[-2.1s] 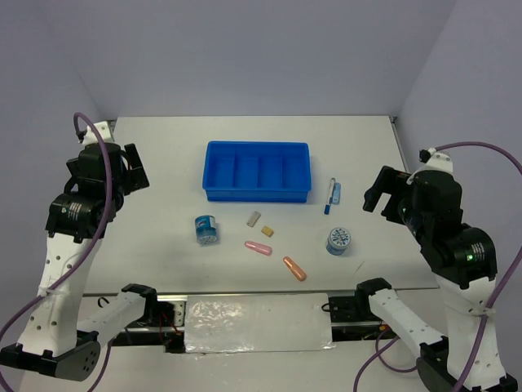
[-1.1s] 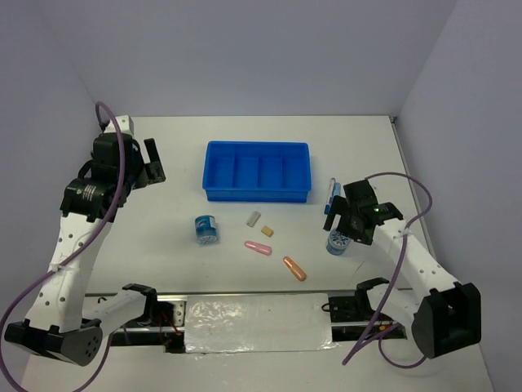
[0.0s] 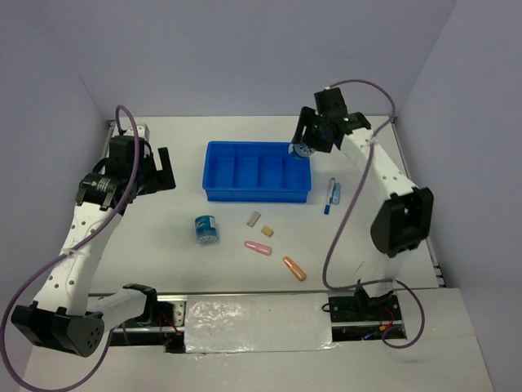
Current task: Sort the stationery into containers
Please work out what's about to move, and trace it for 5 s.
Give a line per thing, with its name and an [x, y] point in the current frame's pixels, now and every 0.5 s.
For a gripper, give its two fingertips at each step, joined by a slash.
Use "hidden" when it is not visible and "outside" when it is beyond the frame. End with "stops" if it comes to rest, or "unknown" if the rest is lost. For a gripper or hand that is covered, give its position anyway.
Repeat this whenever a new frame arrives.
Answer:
blue jar with patterned lid: [301, 149] [296, 153] [291, 163] stops
blue jar with patterned lid: [206, 229] [206, 229] [206, 229] [206, 229] [206, 229] [212, 225] [238, 214] [244, 211] [244, 204] [263, 186] [296, 166]
left gripper: [162, 149]/[139, 150] [164, 163]/[142, 165] [172, 170]/[151, 172] [203, 184]/[185, 186] [214, 200]/[195, 202] [222, 217]/[202, 225] [242, 200]/[227, 224] [244, 195]/[229, 223] [244, 189]/[229, 217] [224, 174]/[210, 200] [199, 175]/[176, 192]
right gripper: [294, 143]/[314, 149] [287, 147]/[307, 151] [283, 142]/[302, 144] [282, 167]/[301, 168] [288, 198]/[308, 197] [283, 212]/[307, 213] [258, 226]/[283, 231] [239, 215]/[261, 220] [239, 212]/[258, 219] [257, 195]/[276, 200] [285, 165]/[308, 167]

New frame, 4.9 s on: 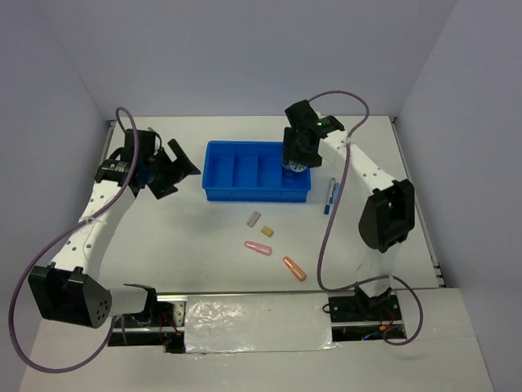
blue jar with patterned lid: [296, 165] [296, 173] [293, 178] hidden [292, 178] stops
orange highlighter: [294, 269] [294, 269] [294, 269] [294, 269] [294, 269] [291, 266] [270, 203] [274, 174] stops
pink highlighter: [259, 247] [259, 247] [259, 247] [259, 247] [259, 247] [259, 247] [259, 247] [259, 247] [259, 247] [255, 245] [248, 222]
left gripper: [199, 172]/[176, 190] [198, 192]/[173, 205] [194, 189]/[170, 199] [176, 165]/[157, 169] [179, 170]/[160, 172] stops
right gripper: [285, 164]/[308, 166] [285, 172]/[308, 173] [279, 178]/[302, 178] [274, 220]/[285, 216] [282, 270]/[297, 261] [285, 265]/[294, 261] [261, 202]/[274, 200] [259, 170]/[277, 167] [252, 241]/[264, 247] [252, 251]/[259, 245] [246, 227]/[254, 223]

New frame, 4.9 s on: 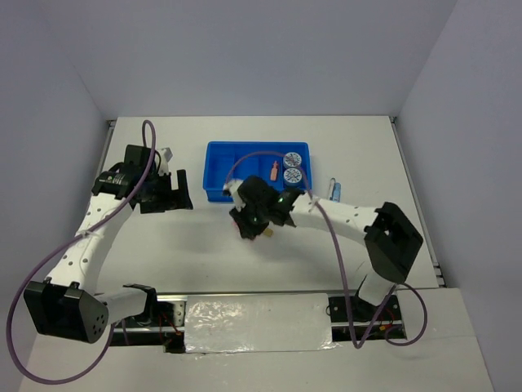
pink highlighter: [245, 230] [272, 162] [268, 180] stops
light blue highlighter: [336, 194] hidden [336, 194] [336, 194] [337, 194] [340, 194] [331, 164] [282, 164] [265, 168] stops
right gripper: [243, 236]/[250, 231] [267, 162]/[277, 160] [313, 159]/[327, 163] [338, 189]/[353, 195] [334, 191]/[347, 196] [336, 195]/[344, 198] [328, 167]/[336, 169] [280, 157]/[290, 159] [297, 158]/[310, 161] [325, 182]/[339, 186] [325, 195]/[333, 197]

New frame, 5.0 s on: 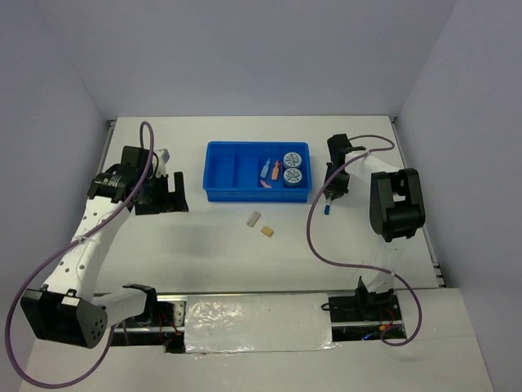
white marker with blue cap: [329, 196] [326, 174] [269, 133] [250, 156] hidden [237, 171] [237, 170] [237, 170] [237, 170] hidden [237, 170]
grey eraser: [254, 219] [254, 219] [254, 219] [254, 219] [254, 219] [254, 219] [245, 201] [222, 151] [226, 167] hidden [228, 176]
left gripper: [178, 172]/[159, 174] [177, 173]/[158, 175] [188, 171]/[170, 174] [213, 174]/[196, 175] [253, 183]/[238, 182] [262, 210]/[245, 206] [249, 200]/[241, 198] [226, 151]/[218, 150] [231, 132]/[218, 132] [266, 158]/[251, 155] [289, 199]/[276, 193]
right gripper: [325, 196]/[333, 198] [324, 173]/[330, 175] [273, 134]/[283, 136] [269, 140]/[284, 143] [304, 147]/[326, 156] [315, 191]/[339, 197] [317, 193]/[342, 200] [314, 190]/[337, 196] stops

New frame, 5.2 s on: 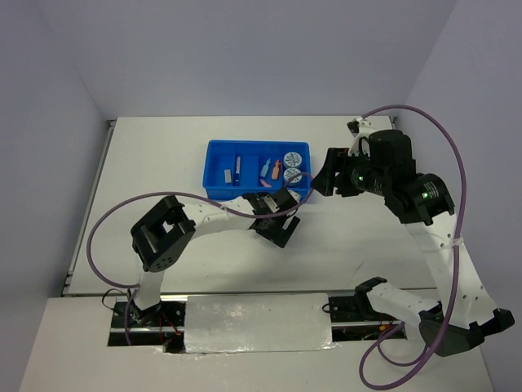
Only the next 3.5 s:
left gripper: [297, 219]/[284, 211] [274, 227]/[266, 223] [242, 168]/[233, 166] [232, 155]/[218, 153] [188, 124]/[167, 126] [148, 139]/[123, 144] [138, 153]/[114, 159] [137, 153]/[113, 159]
right gripper: [316, 189]/[339, 194] [317, 193]/[343, 198] [318, 193]/[343, 198] [317, 191]/[342, 196] [327, 183]/[352, 188] [349, 183]/[373, 190] [362, 196]/[386, 204] [363, 202]/[386, 210]

